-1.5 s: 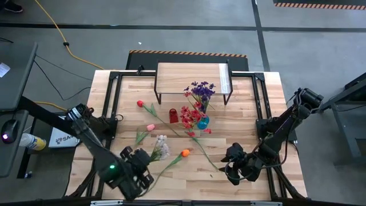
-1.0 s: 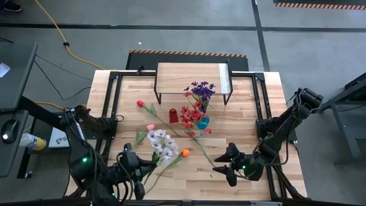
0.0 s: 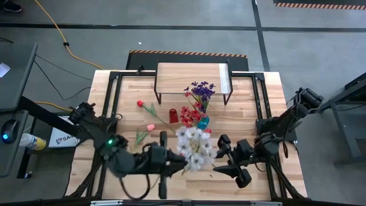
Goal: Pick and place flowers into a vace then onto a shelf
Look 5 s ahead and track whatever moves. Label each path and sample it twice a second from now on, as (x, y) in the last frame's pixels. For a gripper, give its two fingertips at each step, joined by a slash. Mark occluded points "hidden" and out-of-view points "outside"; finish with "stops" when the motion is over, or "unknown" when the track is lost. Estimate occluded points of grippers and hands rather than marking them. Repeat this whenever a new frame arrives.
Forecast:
white flower bunch: (195, 150) (203, 148) (211, 147) (217, 146) (216, 145) (217, 145) (221, 146) (235, 141) (249, 127) (256, 108) (253, 101)
robot's left gripper: (195, 162)/(195, 164) (213, 161)/(213, 162) (214, 157)/(214, 159) (213, 155)/(213, 156) (213, 155)/(213, 156) (212, 155)/(212, 156) (212, 155)/(212, 166) (211, 161)/(209, 181) (208, 168)/(205, 188) (182, 160)/(183, 175) (167, 148)/(172, 159)
robot's right gripper: (215, 168)/(210, 157) (211, 165)/(208, 152) (208, 167)/(205, 154) (212, 173)/(208, 160) (208, 167)/(204, 154) (204, 158)/(204, 157) (207, 153)/(207, 153) (218, 145)/(219, 145) (237, 130)/(237, 130) (244, 116)/(244, 116) (242, 111)/(242, 111)

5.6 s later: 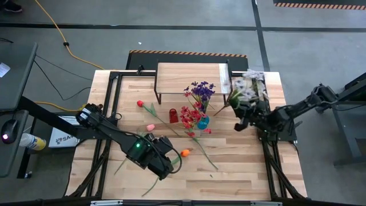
white flower bunch: (243, 92) (232, 92) (224, 94) (222, 94) (220, 94) (219, 95) (217, 96) (215, 102) (217, 109) (220, 112) (224, 114)
purple flower bunch: (202, 96) (202, 96) (202, 96) (201, 96) (201, 96) (200, 96) (198, 96) (196, 99) stops
robot's right gripper: (230, 100)/(230, 100) (219, 99)/(219, 99) (213, 104)/(213, 104) (213, 103)/(213, 103) (212, 102)/(212, 102) (211, 102)/(211, 102) (210, 104)/(210, 104) (208, 108)/(209, 107) (204, 118)/(205, 114) (205, 120)/(207, 114) (213, 121)/(215, 114)

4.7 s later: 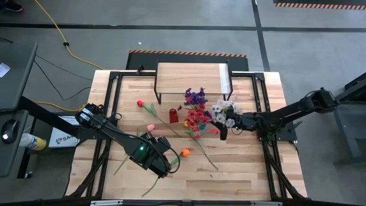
robot's left gripper: (158, 146)/(164, 156) (158, 145)/(164, 156) (149, 143)/(155, 153) (147, 141)/(152, 152) (146, 142)/(152, 152) (146, 142)/(152, 152) (144, 145)/(150, 155) (127, 154)/(136, 162) (133, 147)/(143, 153) (131, 149)/(139, 155) (130, 148)/(139, 153)
robot's right gripper: (208, 120)/(210, 114) (216, 123)/(217, 116) (223, 130)/(223, 123) (232, 138)/(230, 133) (239, 140)/(234, 135) (245, 139)/(238, 135) (268, 130)/(257, 125) (275, 129)/(263, 122) (276, 123)/(265, 116) (279, 121)/(267, 114) (277, 118)/(265, 111)

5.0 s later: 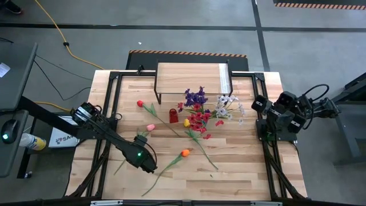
pink tulip: (136, 145) (137, 146) (138, 147) (138, 137) (139, 120) (141, 107) (142, 98) (144, 90) (148, 90) (151, 91) (154, 92)
robot's left gripper: (130, 148)/(139, 153) (130, 147)/(138, 152) (135, 150)/(136, 151) (136, 153)/(136, 153) (140, 140)/(140, 140) (145, 106)/(145, 106) (150, 95)/(150, 95) (152, 93)/(153, 93) (156, 92)/(156, 92) (157, 92)/(158, 92) (159, 93)/(160, 93)

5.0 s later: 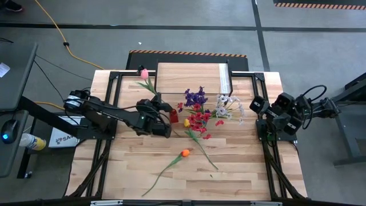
pink tulip: (154, 92) (158, 93) (161, 96) stops
robot's left gripper: (159, 93)/(160, 93) (163, 95)/(163, 95) (165, 96)/(167, 96) (164, 98)/(170, 98) (165, 101)/(175, 105) (165, 108)/(174, 113) (160, 119)/(169, 125) (148, 120)/(158, 120) (151, 123)/(160, 120) (154, 119)/(161, 115) (156, 120)/(164, 115)

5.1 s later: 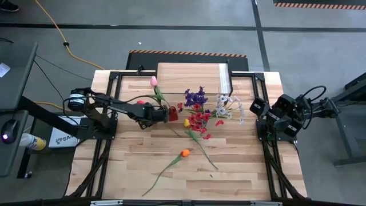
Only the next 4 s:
red tulip: (156, 116) (156, 116) (156, 116) (156, 117) (155, 120) (148, 128) (151, 130) (158, 107) (157, 84)
robot's left gripper: (156, 120)/(163, 116) (153, 122)/(160, 118) (153, 122)/(158, 120) (153, 124)/(157, 122) (155, 123)/(155, 123) (148, 130)/(149, 130) (151, 138)/(152, 138) (161, 107)/(161, 107) (159, 84)/(160, 84)

